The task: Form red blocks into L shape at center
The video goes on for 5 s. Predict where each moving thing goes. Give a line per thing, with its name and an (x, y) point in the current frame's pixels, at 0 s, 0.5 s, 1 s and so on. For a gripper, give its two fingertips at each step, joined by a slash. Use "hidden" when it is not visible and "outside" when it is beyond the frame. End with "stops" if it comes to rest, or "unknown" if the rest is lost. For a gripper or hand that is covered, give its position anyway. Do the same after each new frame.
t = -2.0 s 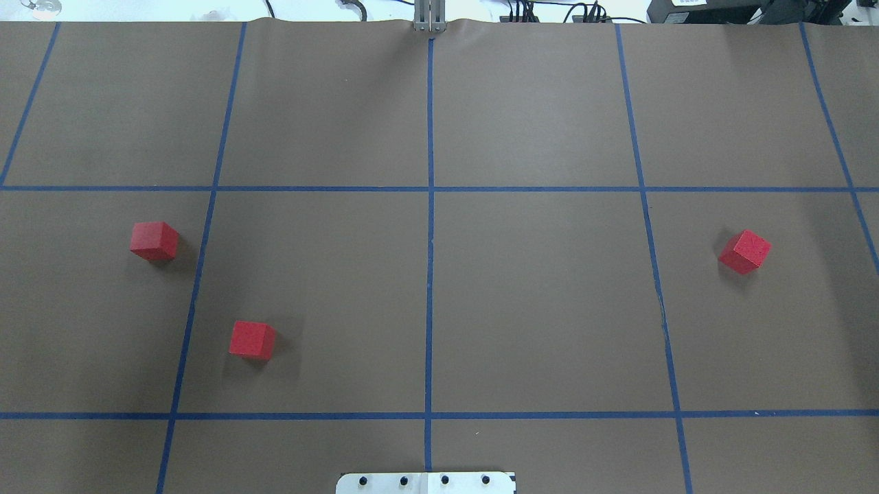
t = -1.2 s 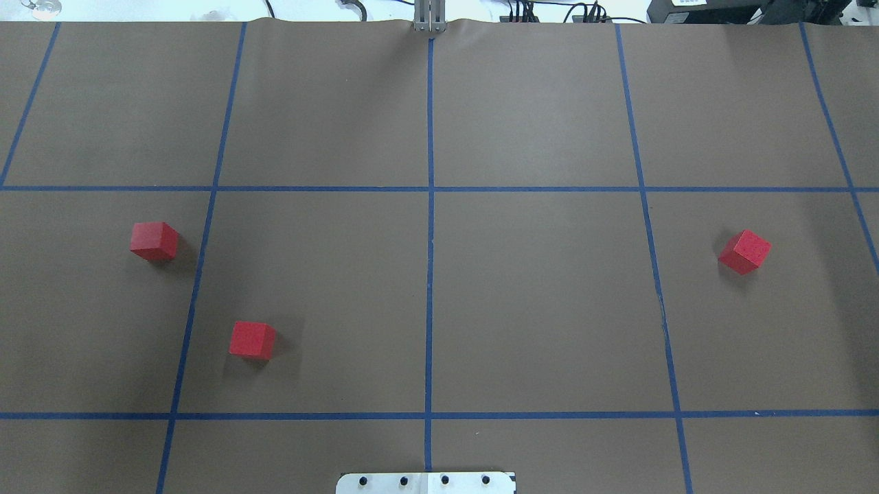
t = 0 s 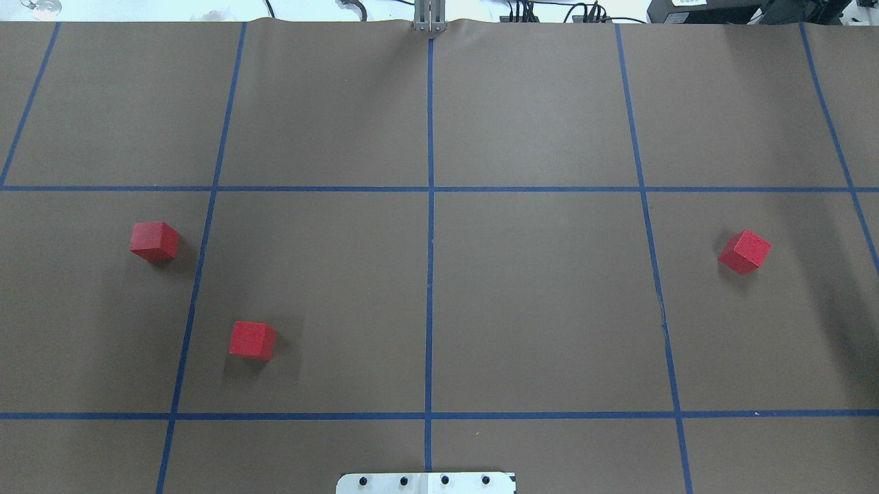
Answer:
red cube block: (744, 251) (744, 251) (744, 251) (743, 251) (742, 251) (739, 250) (673, 220) (586, 205) (515, 218) (443, 230) (428, 236)
robot's right gripper: outside (826, 185)/(858, 157) (777, 227)/(805, 197) (750, 252)/(779, 222) (742, 268)/(771, 238) (742, 268)/(761, 250) (689, 234)/(711, 221) (558, 214)/(587, 210) (454, 219)/(485, 220) (415, 239)/(445, 241) (413, 244)/(443, 247)

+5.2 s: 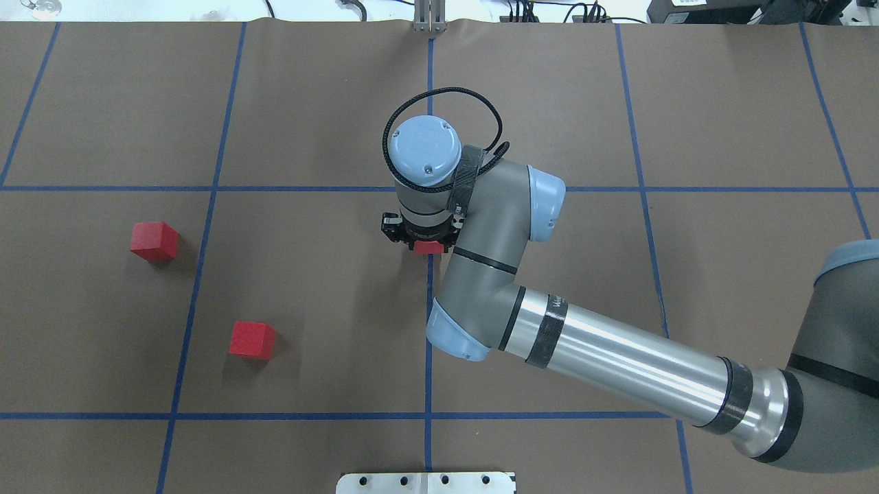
robot's left gripper: outside outside outside outside outside outside outside/(23, 155) (61, 181)/(110, 187) (113, 210)/(162, 214) (124, 225)/(173, 231) (134, 237)/(176, 243)
robot's right gripper: (414, 245)/(444, 247) (416, 245)/(445, 247) (415, 248)/(445, 250) (413, 248)/(447, 251) (402, 239)/(452, 243) (441, 174)/(494, 180) (596, 117)/(649, 114) (720, 107)/(772, 98) (756, 122)/(808, 112) stops

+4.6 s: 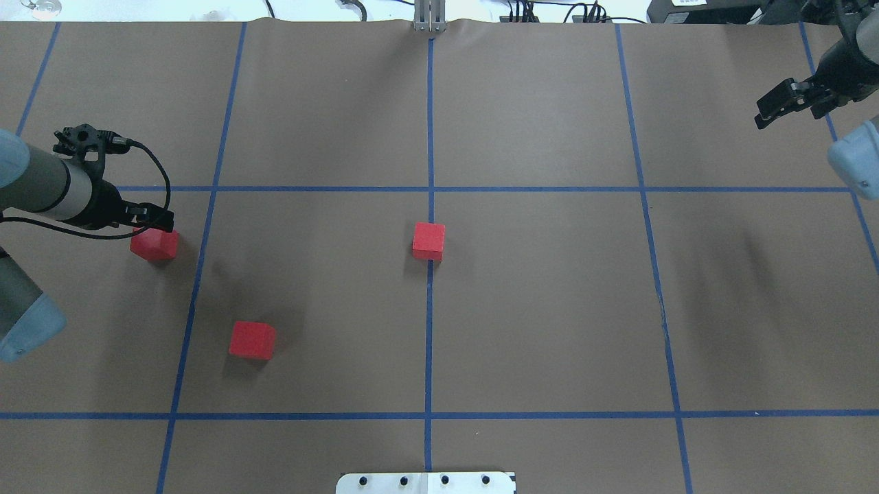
red cube block: (154, 240) (158, 241) (183, 223) (225, 175) (270, 190) (314, 203) (344, 200) (369, 217) (390, 241) (395, 243) (398, 242)
robot's left gripper: (124, 228)/(173, 233) (142, 239)/(174, 244) (173, 220)/(199, 229) (230, 152)/(251, 174) (262, 164)/(281, 188) (308, 191)/(314, 220) (349, 184)/(343, 213) (374, 204)/(366, 231) (390, 230)/(384, 258) (398, 231)/(392, 259) (402, 229)/(397, 256)
robot's right gripper: (760, 124)/(812, 115) (760, 124)/(813, 114) (760, 124)/(813, 114) (761, 125)/(814, 116) (769, 135)/(821, 125) (778, 141)/(830, 132) (782, 145)/(835, 136) (785, 148)/(838, 139) stops

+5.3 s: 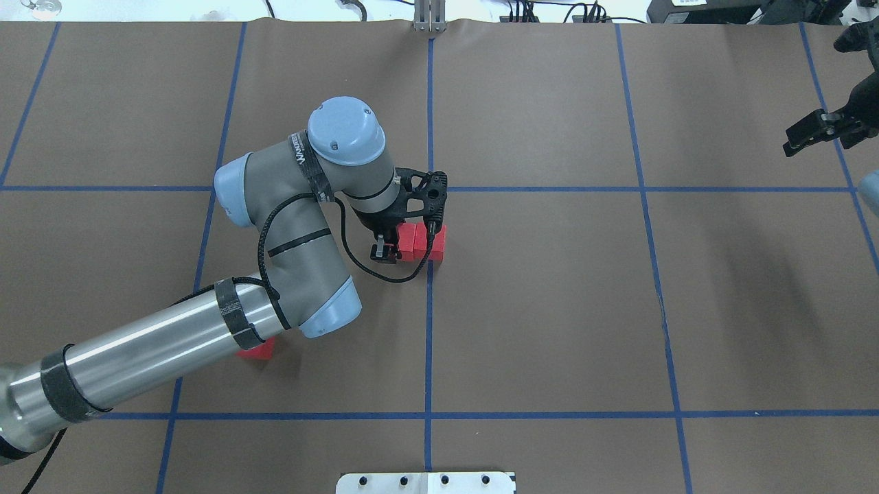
robot's left gripper: (403, 229)/(398, 256) (403, 229)/(399, 256) (403, 229)/(400, 256) (404, 228)/(402, 255) (406, 228)/(403, 254) (407, 228)/(404, 255) (410, 220)/(407, 266) (414, 211)/(414, 258) (388, 185)/(391, 233) (306, 185)/(320, 230) (248, 224)/(289, 247)

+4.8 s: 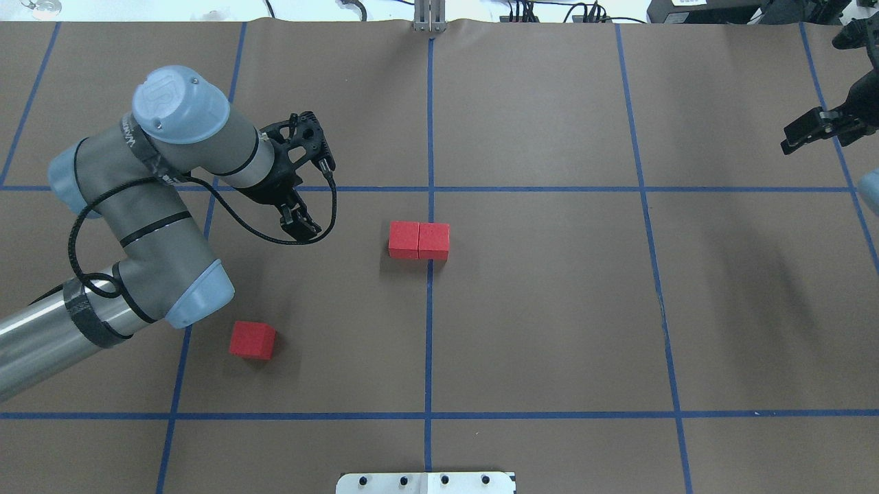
red cube block: (251, 340) (251, 340) (251, 340) (251, 340) (251, 340) (251, 340) (251, 340) (251, 340) (251, 340) (254, 334) (291, 311)
robot's left gripper: (282, 202)/(312, 236) (208, 242)/(256, 255) (215, 291)/(267, 297) (224, 334)/(278, 344) (226, 340)/(279, 351) (226, 338)/(279, 348) (225, 337)/(277, 347) (228, 339)/(274, 346) (230, 339)/(273, 346) (236, 336)/(267, 341) (269, 311)/(300, 315)

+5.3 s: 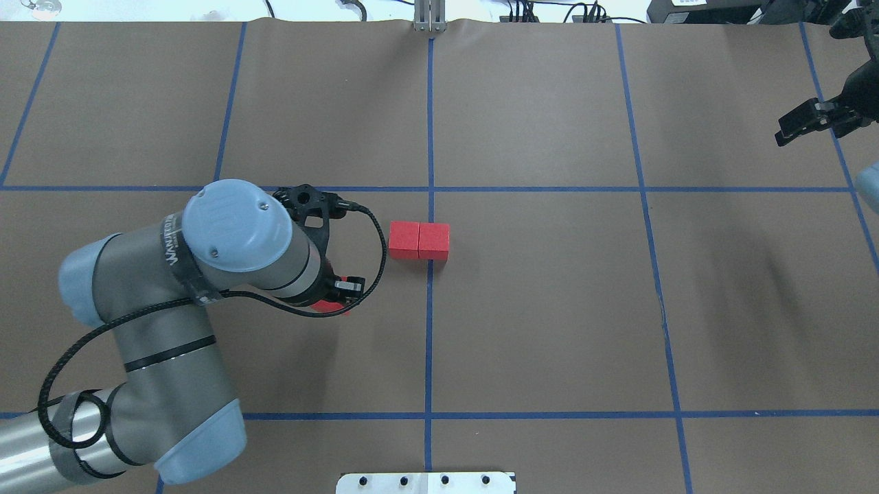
red cube block: (328, 294) (365, 286) (401, 279) (419, 276) (421, 276) (422, 276) (422, 275) (425, 274) (426, 274) stops
robot's left gripper: (313, 295)/(345, 300) (378, 277)/(411, 281) (401, 274)/(433, 278) (406, 274)/(437, 278) (410, 273)/(440, 277) (409, 274)/(439, 278) (411, 273)/(441, 277) (413, 273)/(443, 276) (413, 272)/(443, 276) (417, 271)/(447, 275) (420, 269)/(449, 273)

